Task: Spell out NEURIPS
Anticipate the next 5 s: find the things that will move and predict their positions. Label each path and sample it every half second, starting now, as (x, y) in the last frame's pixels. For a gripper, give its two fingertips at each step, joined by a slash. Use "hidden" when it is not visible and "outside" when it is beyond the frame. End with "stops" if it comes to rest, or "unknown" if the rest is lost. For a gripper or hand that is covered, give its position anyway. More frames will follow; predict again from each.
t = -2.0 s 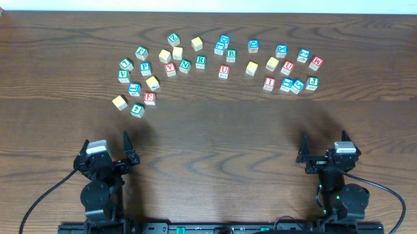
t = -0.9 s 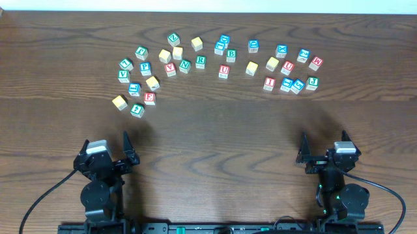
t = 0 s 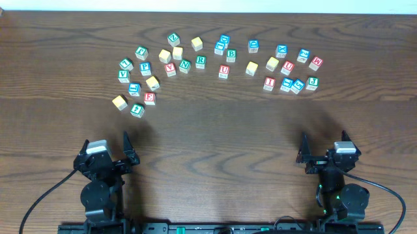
left gripper: (87, 140)/(125, 131) (87, 140)/(125, 131) (87, 140)/(125, 131) (87, 140)/(125, 131) (87, 140)/(125, 131) (87, 139)/(125, 131) (81, 133)/(122, 125) (79, 91)/(124, 86) (112, 49)/(151, 48) (146, 52)/(174, 55) (172, 56)/(196, 63)

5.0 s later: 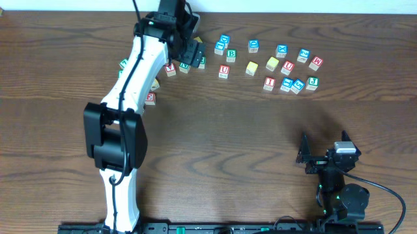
green N block: (185, 66) (185, 66) (185, 66) hidden hidden (184, 78) (185, 95) (197, 105) (197, 106) (198, 109) (198, 109)
left gripper: (172, 56)/(196, 63) (172, 59)/(194, 66) (173, 62)/(192, 69) (175, 63)/(192, 69) (177, 65)/(191, 69) (178, 75)/(190, 77) (180, 92)/(192, 93) (191, 101)/(204, 102) (189, 102)/(204, 103) (181, 100)/(204, 100) (155, 72)/(183, 70)

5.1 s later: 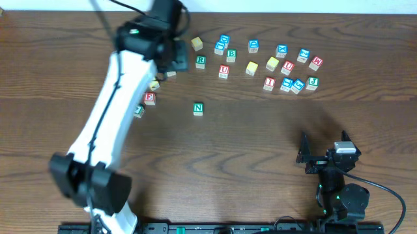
left gripper: (150, 66)/(179, 64) (126, 60)/(159, 54) (131, 52)/(164, 47) (157, 53)/(189, 51) (181, 56)/(212, 57) (182, 56)/(213, 57) (184, 57)/(215, 58) (185, 55)/(216, 56) (189, 54)/(218, 55) (192, 53)/(220, 55) (161, 69)/(186, 69)

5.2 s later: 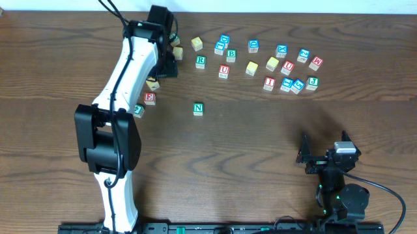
red E block: (150, 99) (150, 99) (150, 99) (151, 98) (155, 97) (160, 96) (185, 90) hidden hidden hidden hidden
left gripper: (149, 75)/(172, 75) (145, 86)/(167, 85) (142, 95)/(163, 94) (142, 98)/(162, 97) (148, 96)/(165, 96) (153, 95)/(167, 94) (180, 90)/(193, 90) (195, 99)/(207, 99) (203, 106)/(216, 106) stops

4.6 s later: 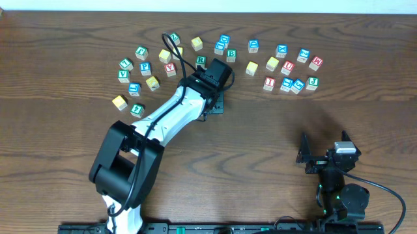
left gripper: (203, 109)/(214, 109) (203, 109)/(215, 109) (202, 109)/(216, 109) (185, 99)/(201, 98) (145, 93)/(162, 88) (126, 97)/(142, 90) (126, 96)/(142, 90) (128, 92)/(144, 86) (129, 83)/(145, 77) (126, 60)/(142, 55) (174, 55)/(190, 52)

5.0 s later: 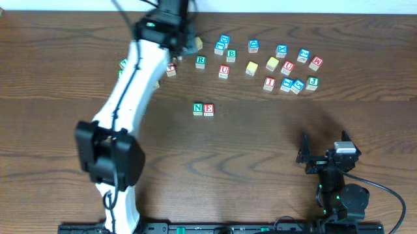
red U block: (223, 72) (223, 72) (223, 72) (223, 72) hidden hidden hidden hidden hidden (225, 109) hidden
left gripper: (174, 55)/(190, 52) (208, 64)/(223, 64) (216, 70)/(231, 70) (216, 70)/(232, 70) (216, 72)/(231, 72) (217, 75)/(230, 75) (217, 77)/(229, 77) (216, 78)/(228, 78) (218, 95)/(231, 95) (219, 107)/(231, 108) (218, 105)/(230, 105)

